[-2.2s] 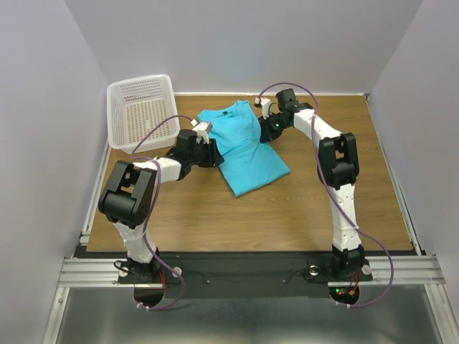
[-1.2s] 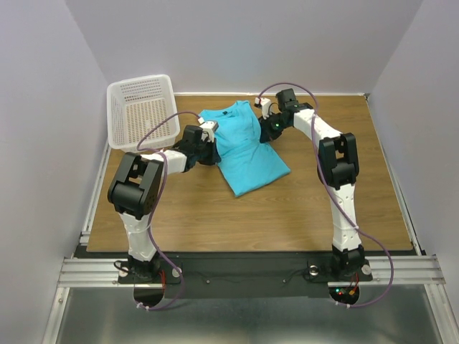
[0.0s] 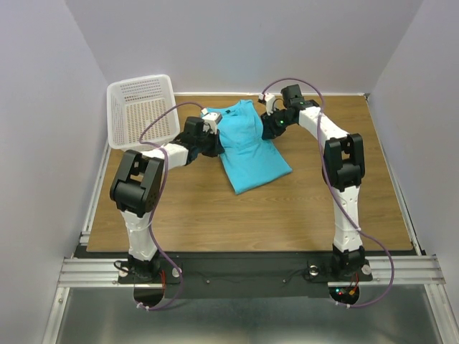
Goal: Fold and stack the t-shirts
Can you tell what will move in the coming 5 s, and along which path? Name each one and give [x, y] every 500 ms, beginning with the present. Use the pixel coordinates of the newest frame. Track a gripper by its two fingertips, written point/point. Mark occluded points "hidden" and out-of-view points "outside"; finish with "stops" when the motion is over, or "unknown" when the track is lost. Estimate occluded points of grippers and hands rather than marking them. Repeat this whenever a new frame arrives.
robot's left gripper: [224, 150]/[224, 150] [225, 153]/[225, 153] [225, 152]/[225, 152] [227, 148]/[227, 148] [225, 148]/[225, 148] [221, 149]/[221, 149] [210, 139]/[221, 140] [211, 140]/[222, 146] [231, 176]/[239, 186] [231, 179]/[240, 189] [233, 185]/[243, 192]
robot's right gripper: [263, 139]/[265, 136] [264, 138]/[265, 137] [269, 136]/[269, 136] [271, 135]/[271, 135] [271, 134]/[273, 132] [271, 130]/[274, 129] [269, 141]/[273, 134] [280, 172]/[278, 160] [285, 182]/[282, 171] [283, 181]/[280, 174] [281, 177]/[281, 177]

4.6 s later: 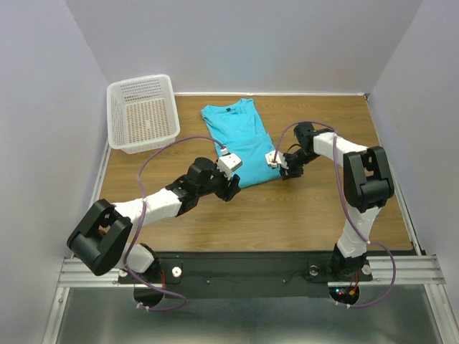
robot's left gripper: [232, 179]/[241, 189] [234, 188]/[244, 193] [227, 191]/[237, 192] [234, 178]/[241, 187] [233, 186]/[238, 197] [239, 189]/[239, 189] [239, 189]/[239, 189] [239, 189]/[239, 189] [240, 190]/[240, 190] [241, 191]/[241, 191] [242, 186]/[242, 186]
robot's right gripper: [282, 180]/[281, 175] [282, 177]/[282, 177] [283, 180]/[283, 180] [286, 179]/[286, 179] [286, 179]/[286, 179] [287, 179]/[287, 179] [289, 184]/[288, 175] [289, 179]/[288, 174] [291, 185]/[290, 177] [290, 178]/[290, 178] [289, 175]/[289, 175]

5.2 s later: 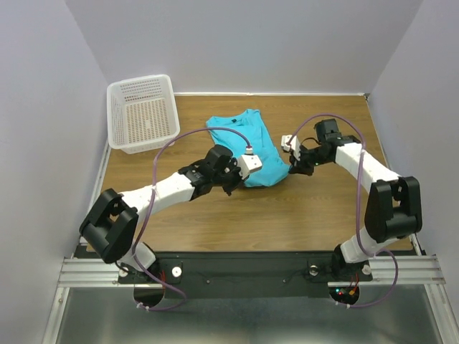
turquoise t-shirt: [248, 150] [253, 159] [256, 165] [256, 164] [254, 161] [252, 162] [252, 159] [251, 157] stops
robot's left gripper: [243, 184]/[243, 184] [243, 189]/[243, 189] [234, 180]/[234, 180] [226, 165]/[226, 165] [224, 156]/[224, 156] [221, 156]/[221, 156] [221, 152]/[221, 152] [220, 148]/[220, 148] [212, 135]/[220, 139] [213, 116]/[220, 118] [223, 143]/[226, 143]
robot's right gripper: [289, 172]/[289, 172] [294, 161]/[294, 161] [285, 147]/[285, 147] [276, 137]/[276, 137] [272, 133]/[272, 133] [271, 134]/[271, 134] [269, 131]/[269, 131] [270, 133]/[270, 133] [269, 128]/[274, 125] [267, 126]/[268, 126] [263, 134]/[263, 134]

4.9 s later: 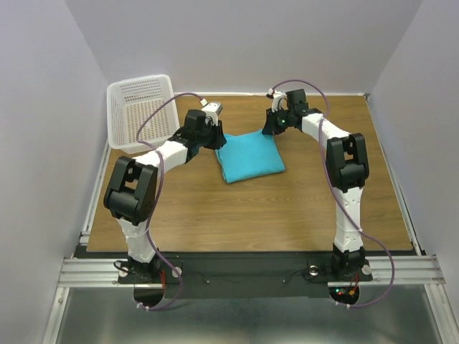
turquoise t-shirt: [249, 155] [250, 155] [248, 154] [247, 153] [246, 152] [247, 152] [247, 152] [246, 153] [246, 153] [247, 152] [274, 144]
robot's left gripper: [223, 140]/[226, 141] [220, 147]/[222, 147] [216, 140]/[220, 140] [214, 118]/[222, 119] [236, 163]/[240, 163] [234, 168]/[238, 168] [228, 168]/[231, 168] [165, 123]/[190, 123] [159, 156]/[183, 155] stops
robot's right gripper: [262, 133]/[262, 133] [269, 129]/[269, 129] [271, 130]/[271, 130] [271, 120]/[273, 119] [257, 158]/[258, 158] [258, 168]/[258, 168] [263, 166]/[264, 165] [265, 163]/[269, 144] [251, 182]/[248, 162] [252, 171]/[252, 166] [274, 161]/[274, 160]

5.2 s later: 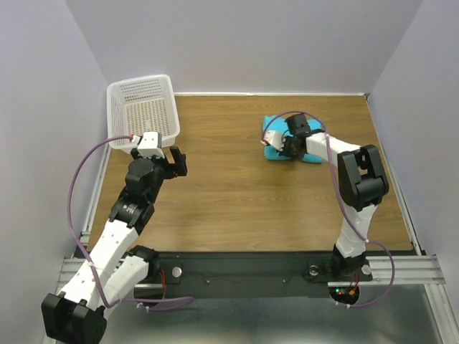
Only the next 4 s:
turquoise t-shirt: [292, 139] [330, 129] [339, 125] stops
robot's left gripper: [160, 155]/[184, 154] [163, 156]/[187, 156] [166, 157]/[189, 158] [166, 155]/[189, 156] [172, 154]/[195, 157] [168, 137]/[192, 138] [159, 144]/[184, 142] [159, 148]/[184, 147] [160, 150]/[185, 150]
robot's right gripper: [296, 155]/[297, 154] [337, 145]/[337, 143] [342, 145]/[347, 129] [346, 120]/[346, 119] [329, 139]/[347, 133] [350, 139]/[377, 144] [358, 142]/[384, 152] [357, 146]/[383, 156] [358, 149]/[383, 159]

